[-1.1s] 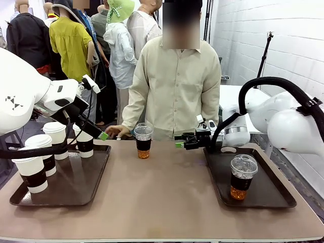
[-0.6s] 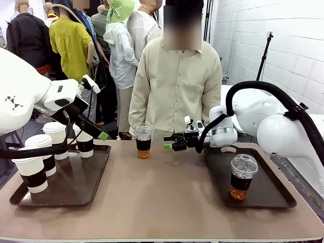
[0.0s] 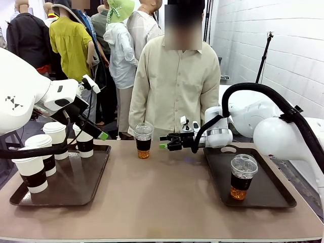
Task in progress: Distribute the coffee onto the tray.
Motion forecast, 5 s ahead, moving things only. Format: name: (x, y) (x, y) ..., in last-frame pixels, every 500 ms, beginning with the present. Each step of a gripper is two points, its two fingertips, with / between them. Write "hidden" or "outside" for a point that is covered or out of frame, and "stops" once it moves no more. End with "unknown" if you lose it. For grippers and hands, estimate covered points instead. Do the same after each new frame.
clear plastic cup of iced coffee: (143, 140) (143, 140) (143, 140) (143, 140) (143, 140) (143, 140) (143, 140) (144, 140) (146, 136) (149, 133) (159, 131)
robot's right gripper: (160, 139)/(160, 146) (160, 139)/(160, 146) (157, 140)/(157, 147) (152, 138)/(152, 146) (150, 139)/(149, 146) (148, 140)/(147, 146) (144, 141)/(144, 147) (142, 140)/(142, 147) (140, 141)/(141, 146) (143, 138)/(143, 143) (155, 130)/(156, 133)

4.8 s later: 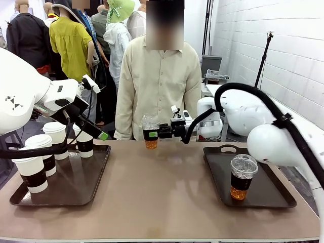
clear plastic cup of iced coffee: (150, 131) (171, 131) (191, 132) (209, 133) (217, 137) (219, 142) (222, 146) stops
robot's right gripper: (149, 131)/(149, 135) (171, 131)/(172, 134) (194, 130)/(195, 135) (207, 134)/(207, 139) (213, 137)/(215, 142) (218, 142)/(220, 146) (220, 146)/(222, 151) (220, 149)/(221, 154) (221, 147)/(224, 154) (226, 150)/(229, 157) (232, 151)/(234, 157)

